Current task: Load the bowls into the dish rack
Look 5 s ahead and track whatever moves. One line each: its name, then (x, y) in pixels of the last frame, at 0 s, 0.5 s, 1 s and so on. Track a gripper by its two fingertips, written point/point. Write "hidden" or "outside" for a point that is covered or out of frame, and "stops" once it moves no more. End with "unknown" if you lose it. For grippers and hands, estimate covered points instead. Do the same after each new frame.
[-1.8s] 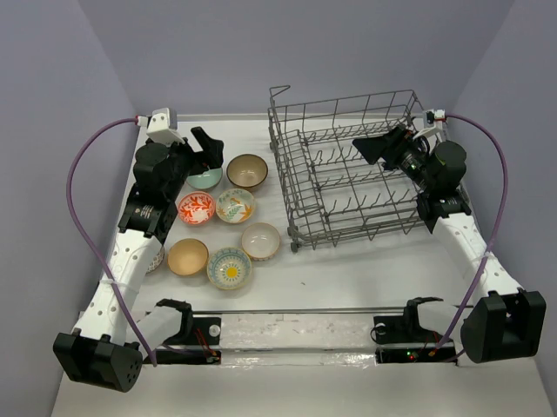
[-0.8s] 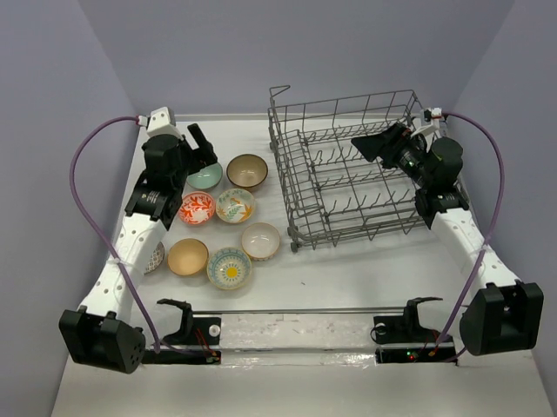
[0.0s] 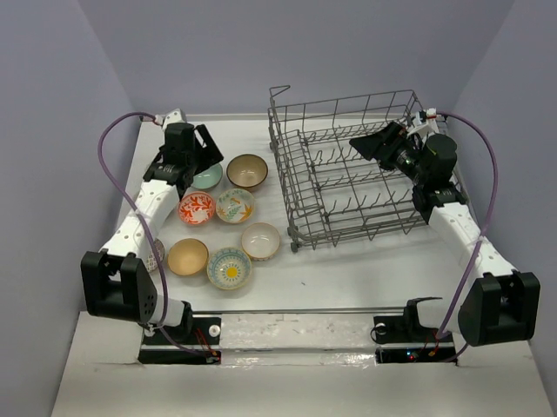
brown bowl: (247, 172) (247, 172) (247, 172) (247, 172) (247, 172) (248, 162) (248, 151) (235, 133) (247, 134) (260, 138) (265, 134)
robot's left gripper: (195, 164)/(218, 152) (223, 171)/(241, 162) (227, 177)/(241, 169) (226, 178)/(239, 171) (228, 181)/(236, 177) (232, 177)/(232, 177) (230, 158)/(230, 157) (207, 133)/(207, 133) (231, 138)/(232, 138) (235, 139)/(236, 139) (244, 130)/(245, 130)
robot's right gripper: (350, 140)/(364, 147) (351, 140)/(365, 147) (351, 141)/(365, 148) (351, 141)/(365, 148) (351, 141)/(365, 148) (351, 141)/(365, 149) (350, 142)/(364, 150) (308, 121)/(327, 123) (271, 120)/(298, 118) (277, 128)/(296, 126) (275, 136)/(287, 134)

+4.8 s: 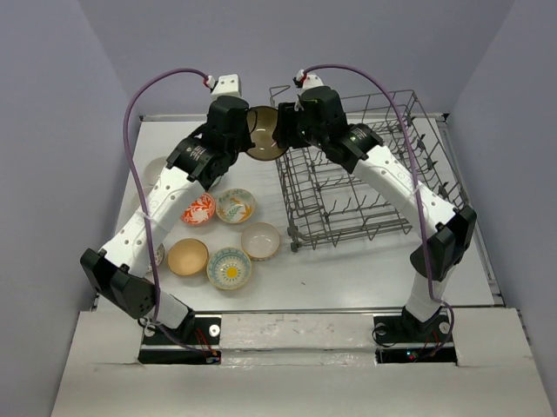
brown bowl: (264, 134) (266, 134) (270, 135) (292, 140) (386, 123) hidden (438, 152) (437, 158) (437, 161) (436, 164) (434, 168)
robot's left gripper: (242, 132)/(242, 132) (245, 133)/(246, 133) (243, 129)/(256, 128) (233, 115)/(262, 111) (235, 129)/(264, 127) (225, 159)/(252, 156) (231, 160)/(257, 158) (234, 162)/(259, 160) stops
robot's right gripper: (274, 134)/(290, 132) (279, 135)/(283, 135) (282, 135)/(286, 135) (311, 132)/(314, 131) (417, 123)/(421, 123) (461, 133)/(465, 132) (454, 139)/(458, 138) (452, 142)/(455, 141) (449, 147)/(452, 145) (449, 151)/(451, 150) (444, 155)/(447, 153)

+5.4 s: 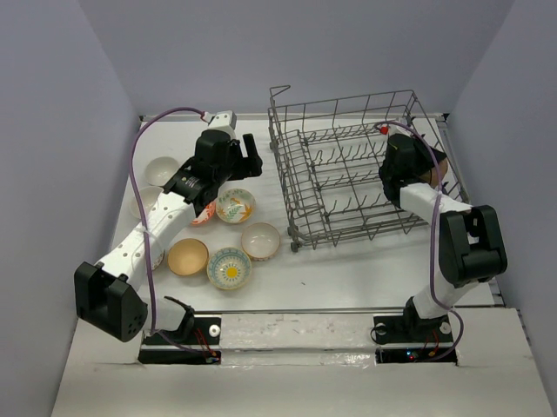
brown bowl: (432, 170) (431, 170) (423, 174) (419, 175) hidden (419, 175) stops
robot's left gripper: (236, 163)/(261, 161) (236, 163)/(261, 161) (236, 163)/(261, 161) (236, 163)/(261, 161) (233, 163)/(257, 159) (221, 164)/(245, 157) (188, 173)/(209, 160) (187, 183)/(203, 169) (184, 183)/(197, 171) (186, 186)/(193, 179) (187, 184)/(189, 182)
robot's right gripper: (443, 156)/(445, 154) (439, 157)/(441, 155) (423, 169)/(430, 164) (414, 171)/(430, 161) (410, 152)/(430, 146) (386, 112)/(415, 119) (365, 126)/(390, 132) (359, 129)/(383, 135) (358, 130)/(382, 135) (358, 134)/(381, 139) (357, 135)/(381, 140)

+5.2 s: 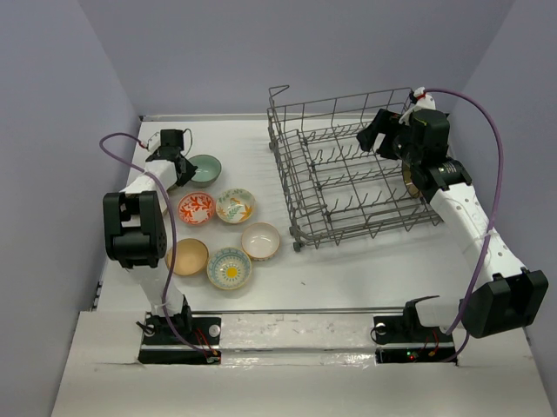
pale green bowl: (204, 171) (215, 157) (234, 136) (235, 136) (250, 134) (256, 130) (264, 131) (271, 133) (275, 134) hidden (404, 150)
robot's left gripper: (188, 178)/(188, 178) (189, 165)/(189, 165) (213, 139)/(213, 139) (216, 139)/(216, 139) (229, 133)/(229, 133) (236, 129)/(236, 129) (239, 132)/(239, 132) (236, 122)/(252, 120) (230, 124)/(254, 121) (220, 146)/(244, 143) (222, 148)/(244, 145)
robot's right gripper: (357, 135)/(380, 140) (355, 136)/(379, 141) (339, 134)/(357, 138) (279, 119)/(293, 119) (265, 130)/(279, 129) (264, 136)/(274, 134) (271, 132)/(272, 132) (274, 139)/(275, 139) (325, 114)/(326, 114) (418, 126)/(419, 126) (421, 139)/(421, 139)

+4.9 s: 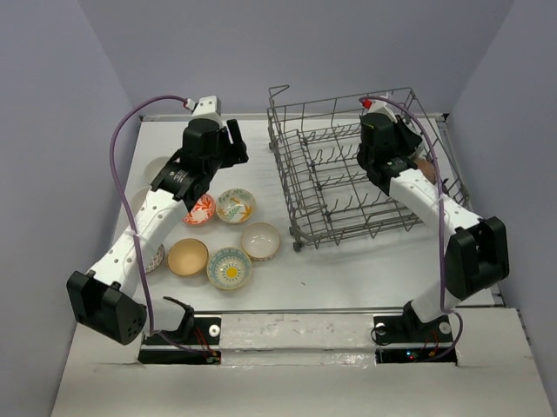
pale green bowl: (405, 148) (401, 157) (395, 161) (393, 161) (395, 162) (397, 162) (399, 161) (401, 160) (407, 158) (414, 157) (412, 160)
robot's left gripper: (221, 148)/(244, 145) (225, 151)/(247, 147) (227, 152)/(249, 148) (227, 152)/(249, 148) (228, 152)/(249, 149) (229, 153)/(250, 149) (229, 153)/(251, 149) (231, 154)/(252, 150) stops
robot's right gripper: (420, 137)/(421, 137) (415, 148)/(416, 148) (412, 148)/(413, 148) (408, 148)/(409, 147) (406, 150)/(406, 150) (411, 151)/(412, 151) (415, 151)/(415, 150) (416, 149)/(417, 149) (418, 150)/(418, 150) (427, 148)/(427, 148) (423, 151)/(424, 151)

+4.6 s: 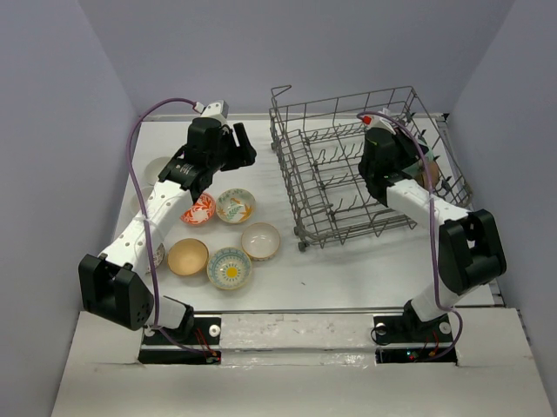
pale green bowl: (415, 156) (411, 160) (407, 164) (405, 167) (405, 169) (405, 170) (404, 173) (403, 175) (402, 177) (400, 180) (399, 181)
robot's right gripper: (427, 148)/(428, 148) (423, 151)/(423, 151) (418, 153)/(419, 153) (412, 155)/(412, 154) (412, 154)/(413, 154) (415, 154)/(416, 154) (411, 159)/(411, 159) (409, 162)/(410, 161) (404, 166)/(409, 161) (394, 166)/(407, 156) (383, 157)/(402, 148)

